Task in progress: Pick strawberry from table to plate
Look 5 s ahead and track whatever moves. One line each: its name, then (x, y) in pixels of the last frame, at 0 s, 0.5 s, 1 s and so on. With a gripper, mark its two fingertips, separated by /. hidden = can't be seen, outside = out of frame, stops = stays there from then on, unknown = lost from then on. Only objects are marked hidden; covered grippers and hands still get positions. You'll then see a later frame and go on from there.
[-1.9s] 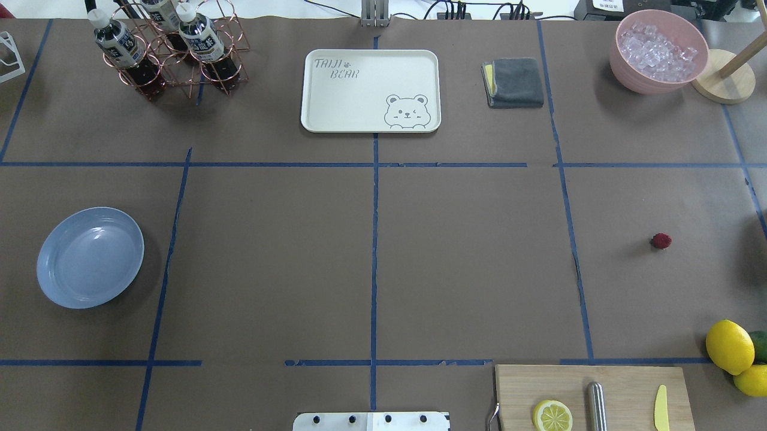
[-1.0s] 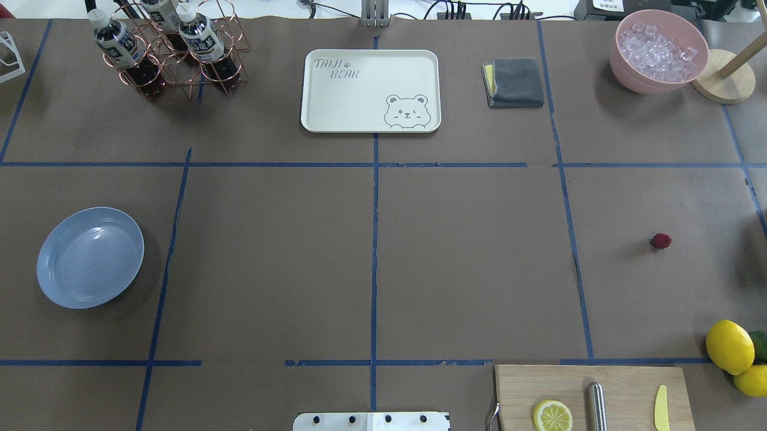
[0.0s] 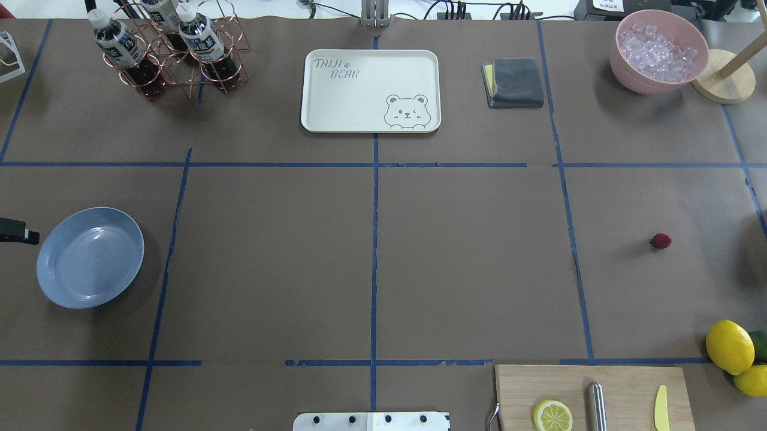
blue plate: (90, 257) (90, 257) (90, 257) (92, 254) (113, 214) (133, 174) (199, 160) (319, 202) (358, 235) (368, 245) (378, 254)
robot's left gripper: outside/(36, 239) (18, 259)/(58, 250) (26, 263)/(63, 256) (37, 263)/(58, 259) (48, 256)/(50, 256) (44, 202)/(46, 201) (148, 177)/(150, 176) (269, 228)/(271, 227) (313, 262)/(315, 261) (330, 274)/(333, 273) (313, 276)/(346, 254)
robot's right gripper: outside outside outside outside outside outside (730, 119)/outside (686, 140)/(727, 146) (639, 163)/(680, 170) (626, 173)/(668, 179) (624, 198)/(667, 201)

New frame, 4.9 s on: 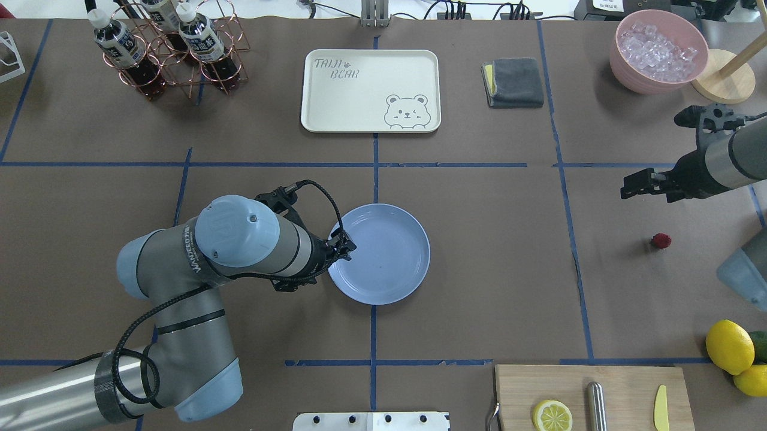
red strawberry: (660, 241) (660, 241) (660, 241) (660, 241) (660, 236) (643, 220) (549, 219) (436, 224) (392, 238) (374, 255) (374, 255)
robot's left gripper: (316, 277)/(344, 258) (306, 273)/(345, 246) (305, 271)/(344, 245) (306, 270)/(344, 244) (305, 269)/(344, 242) (289, 250)/(330, 225) (241, 207)/(288, 191) (169, 172)/(219, 165) (104, 153)/(155, 151) (90, 151)/(142, 150) (63, 149)/(115, 150)
robot's right gripper: (623, 194)/(666, 197) (638, 219)/(682, 221) (635, 232)/(677, 233) (637, 238)/(673, 237) (650, 239)/(665, 237) (638, 219)/(653, 218) (541, 195)/(555, 196) (418, 216)/(434, 217) (371, 243)/(387, 243) (366, 253)/(382, 254) (358, 236)/(403, 239)

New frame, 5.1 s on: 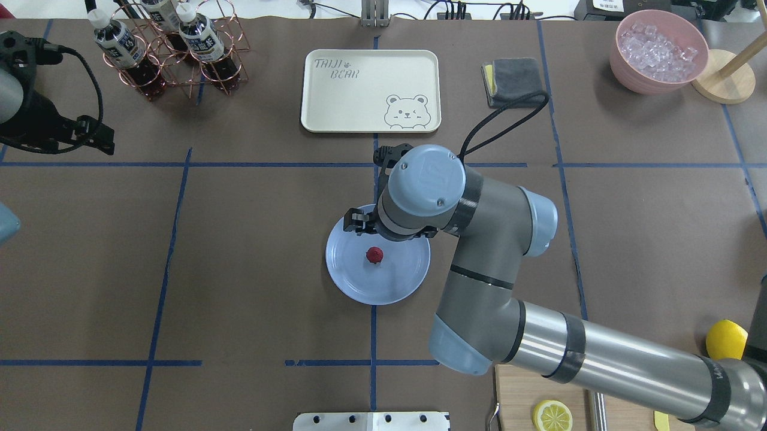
robot's left gripper: (54, 146)/(107, 149) outside/(13, 136) outside outside outside outside outside stops
robot's right gripper: (362, 230)/(409, 233) (441, 187)/(493, 186) (591, 156)/(641, 146) (732, 149)/outside outside outside outside stops

